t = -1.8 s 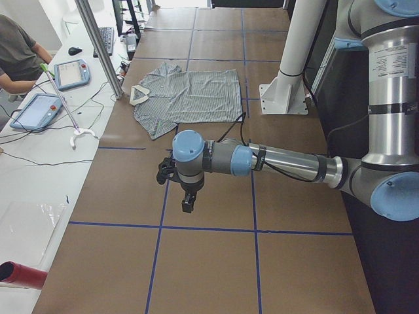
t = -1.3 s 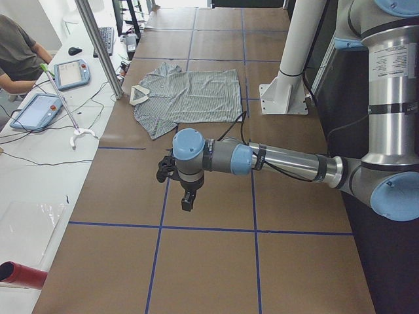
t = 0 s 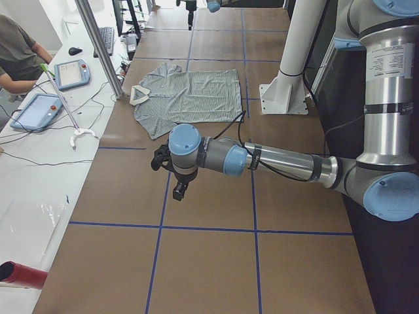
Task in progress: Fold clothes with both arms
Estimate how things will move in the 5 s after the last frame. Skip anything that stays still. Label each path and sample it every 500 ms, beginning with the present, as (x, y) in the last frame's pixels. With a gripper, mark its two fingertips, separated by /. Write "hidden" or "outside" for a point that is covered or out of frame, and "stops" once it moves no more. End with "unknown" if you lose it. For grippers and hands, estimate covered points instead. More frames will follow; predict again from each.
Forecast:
robot's right gripper: (194, 30)/(195, 26) (172, 56)/(176, 52) (164, 64)/(170, 60) (162, 65)/(167, 61) (163, 66)/(167, 62) (163, 66)/(167, 63) (165, 65)/(165, 65) (165, 65)/(165, 65) (164, 74)/(164, 74) (159, 77)/(159, 77) (159, 80)/(159, 80)

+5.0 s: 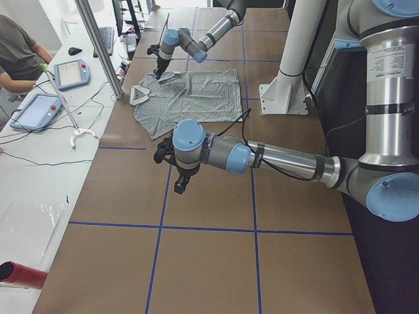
robot's left gripper: (182, 189)/(193, 169) (185, 176)/(193, 156) (177, 145)/(180, 128) (160, 139)/(164, 125) (151, 143)/(154, 131) (152, 143)/(155, 134) (153, 139)/(154, 136) (153, 125)/(153, 125) (158, 107)/(158, 107) (156, 110)/(156, 109) (160, 105)/(161, 98)
robot's right gripper: (159, 80)/(159, 80) (157, 82)/(162, 78) (158, 72)/(166, 67) (167, 57)/(174, 54) (173, 54)/(179, 51) (174, 56)/(180, 53) (174, 56)/(181, 53) (174, 56)/(181, 53) (175, 57)/(181, 54) (175, 58)/(181, 55) (177, 58)/(184, 55)

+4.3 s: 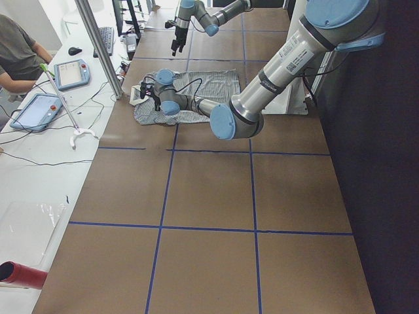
robot's left gripper: (157, 108)/(157, 108) (157, 107)/(157, 104) (173, 104)/(173, 92) (189, 107)/(189, 95) (192, 108)/(191, 96) (192, 108)/(191, 96) (192, 108)/(191, 95) (192, 108)/(191, 96) (194, 106)/(193, 94) (215, 113)/(213, 100) (232, 118)/(229, 109)
robot's right gripper: (175, 58)/(181, 55) (175, 58)/(182, 54) (190, 60)/(197, 58) (215, 69)/(223, 66) (227, 70)/(233, 66) (231, 72)/(237, 68) (232, 73)/(237, 70) (234, 73)/(236, 72) (236, 71)/(236, 71) (240, 68)/(240, 68) (241, 68)/(241, 68)

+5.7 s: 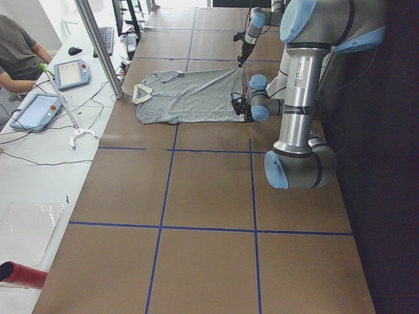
striped polo shirt: (191, 96) (191, 96) (191, 96) (192, 95) (192, 95) (191, 96) (189, 97) (187, 98) (185, 98) (183, 99) (181, 99)
robot's left gripper: (247, 122)/(243, 114) (248, 123)/(244, 116) (247, 123)/(244, 118) (245, 120)/(245, 120) (248, 116)/(248, 115) (263, 103)/(263, 102) (247, 99)/(247, 99) (203, 105)/(203, 105) (179, 114)/(179, 114) (172, 121)/(172, 121) (171, 122)/(171, 121)
robot's right gripper: (240, 68)/(241, 68) (240, 68)/(241, 68) (240, 68)/(241, 68) (240, 68)/(241, 68) (242, 68)/(242, 67) (247, 63)/(247, 63) (235, 56)/(235, 56) (206, 59)/(206, 59) (182, 63)/(182, 63) (168, 69)/(168, 69) (163, 70)/(163, 70)

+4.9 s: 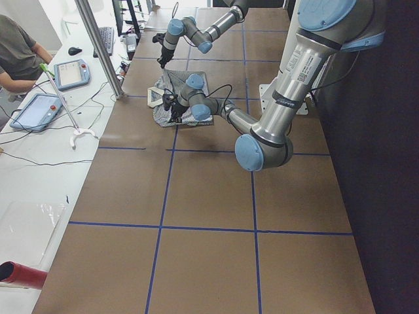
striped polo shirt: (181, 99) (181, 99) (181, 99) (181, 99) (181, 99) (181, 99) (181, 99) (181, 99) (181, 99) (193, 95) (210, 90)
robot's left gripper: (171, 122)/(171, 122) (170, 122)/(170, 121) (169, 123)/(169, 120) (165, 123)/(165, 119) (162, 125)/(161, 120) (163, 126)/(162, 121) (163, 125)/(162, 120) (162, 126)/(161, 120) (163, 128)/(162, 122) (164, 129)/(162, 123) (165, 125)/(164, 120)
robot's right gripper: (163, 70)/(163, 70) (164, 72)/(164, 72) (166, 74)/(167, 73) (166, 73)/(169, 71) (172, 70)/(177, 67) (188, 72)/(193, 70) (198, 74)/(203, 72) (200, 75)/(205, 73) (202, 75)/(204, 75) (209, 71)/(209, 71) (242, 63)/(243, 63)

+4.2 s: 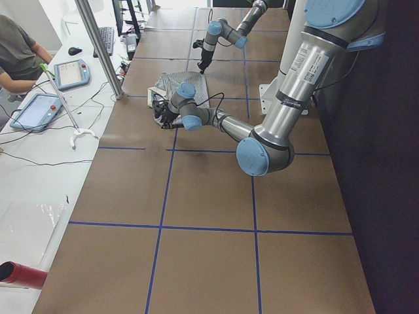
striped polo shirt: (181, 99) (199, 93) (216, 88) (225, 85) (225, 85) (225, 85) (225, 85) (225, 85) (225, 85) (220, 88) (209, 95)
robot's left gripper: (163, 129)/(162, 123) (164, 128)/(163, 122) (166, 122)/(165, 117) (187, 109)/(186, 102) (217, 109)/(214, 101) (228, 115)/(224, 107) (229, 116)/(226, 110) (228, 115)/(227, 112) (225, 114)/(225, 113) (217, 116)/(217, 116) (182, 115)/(182, 115)
robot's right gripper: (203, 75)/(203, 75) (219, 67)/(219, 67) (254, 62)/(254, 62) (261, 64)/(263, 60) (239, 58)/(247, 52) (234, 57)/(241, 53) (233, 58)/(241, 53) (232, 58)/(240, 53) stops

